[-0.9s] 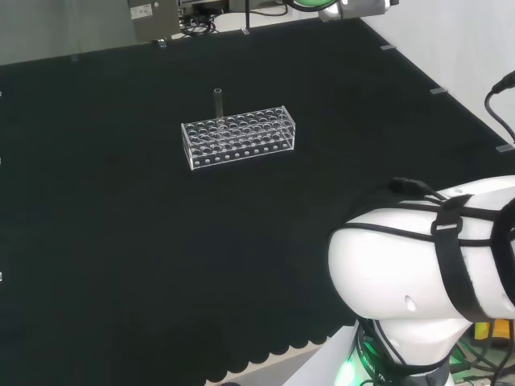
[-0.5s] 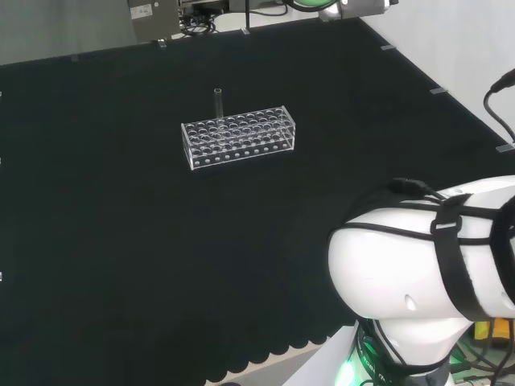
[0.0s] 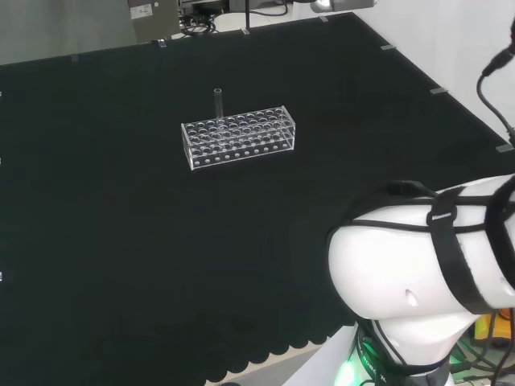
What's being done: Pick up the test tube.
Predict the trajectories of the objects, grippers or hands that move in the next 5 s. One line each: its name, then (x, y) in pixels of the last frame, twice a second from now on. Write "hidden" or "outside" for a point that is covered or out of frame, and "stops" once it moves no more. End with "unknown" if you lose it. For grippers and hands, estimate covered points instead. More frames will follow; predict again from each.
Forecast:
robot's hand: outside outside (241, 7) (232, 46) (223, 68) (218, 82) (224, 93) (227, 105) (227, 108) (227, 112) (226, 117)

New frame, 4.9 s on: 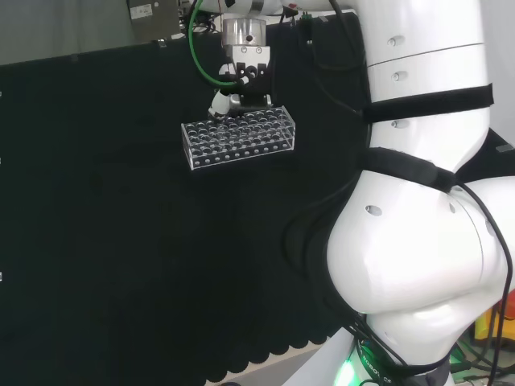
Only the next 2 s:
clear test tube: (220, 116) (220, 116) (219, 113) (218, 107) (217, 96)
robot's hand: (226, 117) (215, 111) (216, 109) (208, 92) (210, 80)

